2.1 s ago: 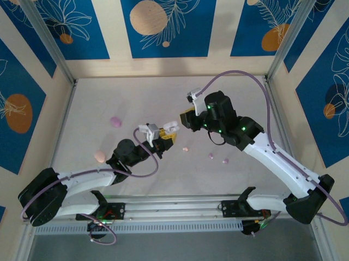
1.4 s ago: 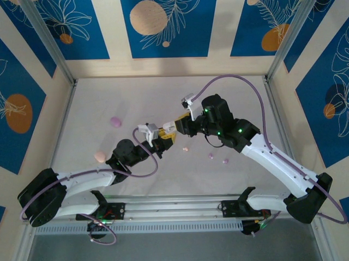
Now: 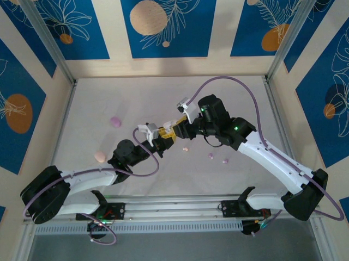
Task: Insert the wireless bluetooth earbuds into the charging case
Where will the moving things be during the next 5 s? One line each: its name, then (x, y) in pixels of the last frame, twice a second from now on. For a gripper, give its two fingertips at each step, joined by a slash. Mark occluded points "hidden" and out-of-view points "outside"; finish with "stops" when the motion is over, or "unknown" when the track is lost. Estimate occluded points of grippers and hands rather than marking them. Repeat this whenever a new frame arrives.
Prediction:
white charging case: (170, 127) (171, 127) (172, 130) (173, 133) (175, 136) (175, 137) (177, 135) (179, 130) (182, 125) (185, 121) (186, 121)
robot's left gripper: (173, 130)/(176, 132) (174, 129)/(176, 132) (175, 132)/(177, 135) (175, 137)/(177, 140) (176, 138)/(178, 142) (177, 139)/(178, 142) (176, 137)/(178, 141) (175, 134)/(177, 137) (182, 126)/(184, 127) (186, 122)/(188, 121) (187, 122)/(190, 120)
robot's right gripper: (173, 128)/(177, 124) (174, 128)/(179, 124) (178, 123)/(186, 119) (182, 117)/(192, 117) (174, 126)/(182, 127) (174, 128)/(182, 129) (176, 131)/(183, 131) (190, 123)/(200, 123) (212, 120)/(221, 126) (208, 120)/(217, 126) (208, 120)/(216, 126)

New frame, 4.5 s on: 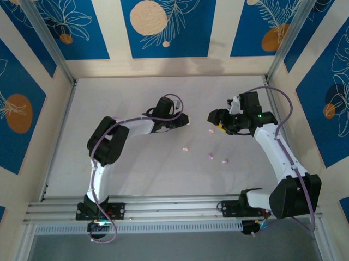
pink charging case: hidden hidden (100, 157) hidden (100, 157) (100, 157) (101, 157) (115, 157) (142, 160) (162, 162) (163, 162)
robot's left gripper: (185, 122)/(188, 121) (187, 122)/(190, 120) (178, 122)/(187, 119) (138, 126)/(150, 124) (95, 151)/(110, 141) (96, 159)/(107, 147) (98, 158)/(105, 150) (106, 157)/(111, 151) (146, 163)/(152, 159) (158, 163)/(168, 157) (139, 151)/(151, 144)
robot's right gripper: (208, 120)/(217, 126) (208, 120)/(216, 126) (208, 120)/(216, 126) (206, 121)/(214, 127) (199, 124)/(207, 130) (193, 128)/(201, 133) (178, 135)/(186, 138) (177, 135)/(187, 138) (188, 133)/(199, 137) (197, 138)/(207, 143) (181, 152)/(191, 152)

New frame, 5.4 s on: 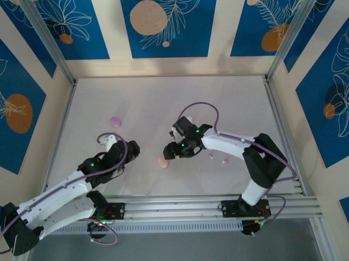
pink charging case: (163, 162) (162, 162) (161, 162) (159, 162) (159, 162) (159, 166) hidden hidden (171, 147) (180, 141) (181, 139)
robot's left gripper: (121, 152)/(134, 145) (116, 153)/(130, 146) (115, 153)/(128, 146) (109, 154)/(122, 146) (108, 154)/(122, 147) (109, 154)/(123, 147) (108, 154)/(122, 147) (108, 154)/(122, 147) (144, 138)/(157, 138) (163, 134)/(174, 137) (163, 132)/(174, 135)
robot's right gripper: (166, 158)/(177, 156) (159, 166)/(169, 164) (148, 170)/(158, 168) (151, 154)/(161, 152) (151, 160)/(160, 156) (154, 167)/(163, 160) (156, 170)/(163, 161) (160, 169)/(164, 163) (175, 149)/(179, 141) (178, 146)/(182, 137) (180, 143)/(184, 135)

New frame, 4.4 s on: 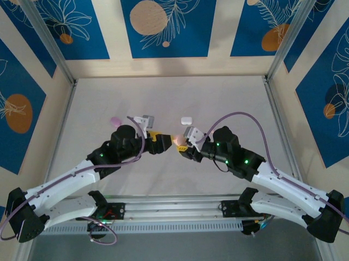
pink charging case: (179, 141) (181, 139) (182, 138) (182, 139) (181, 137) (180, 134) (180, 133) (180, 133) (180, 133) (182, 132) (182, 135)
robot's left gripper: (162, 134)/(173, 137) (165, 132)/(175, 135) (169, 133)/(178, 136) (178, 136)/(182, 137) (175, 135)/(178, 135) (177, 132)/(178, 130) (176, 131)/(178, 130) (176, 131)/(178, 130) (177, 131)/(178, 130) (174, 132)/(180, 131) (172, 131)/(180, 145)
robot's right gripper: (178, 146)/(182, 137) (179, 144)/(184, 136) (180, 143)/(185, 135) (178, 143)/(182, 135) (179, 145)/(186, 132) (180, 142)/(184, 131) (179, 140)/(183, 129) (179, 140)/(183, 130) (180, 140)/(184, 130) (183, 138)/(185, 131) (184, 140)/(184, 134)

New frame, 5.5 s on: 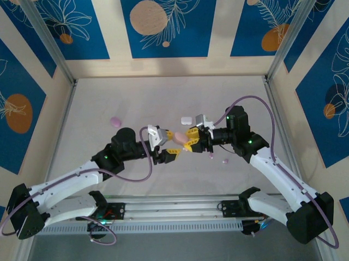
robot's right gripper: (184, 144)/(184, 137) (184, 146)/(183, 139) (184, 147)/(183, 141) (184, 147)/(184, 139) (185, 144)/(185, 135) (184, 137)/(185, 129) (183, 137)/(183, 135) (179, 139)/(180, 137) (180, 137)/(180, 135) stops

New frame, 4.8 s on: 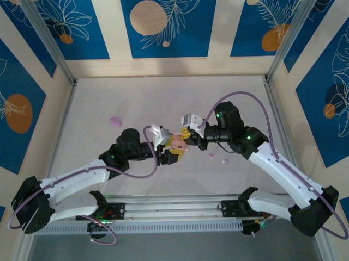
pink charging case: (179, 142) (180, 142) (180, 142) (180, 142) (176, 140) (173, 139) stops
robot's left gripper: (181, 141)/(184, 152) (180, 141)/(183, 152) (181, 143)/(183, 150) (180, 143)/(182, 150) (177, 142)/(179, 149) (173, 140)/(175, 147) stops
robot's right gripper: (180, 137)/(180, 135) (181, 135)/(181, 134) (181, 136)/(181, 134) (182, 136)/(184, 128) (200, 114)/(207, 109) (193, 137)/(198, 138) (185, 148)/(190, 149) (180, 154)/(187, 154) (182, 150)/(188, 151) (181, 145)/(186, 146) (182, 144)/(186, 144)

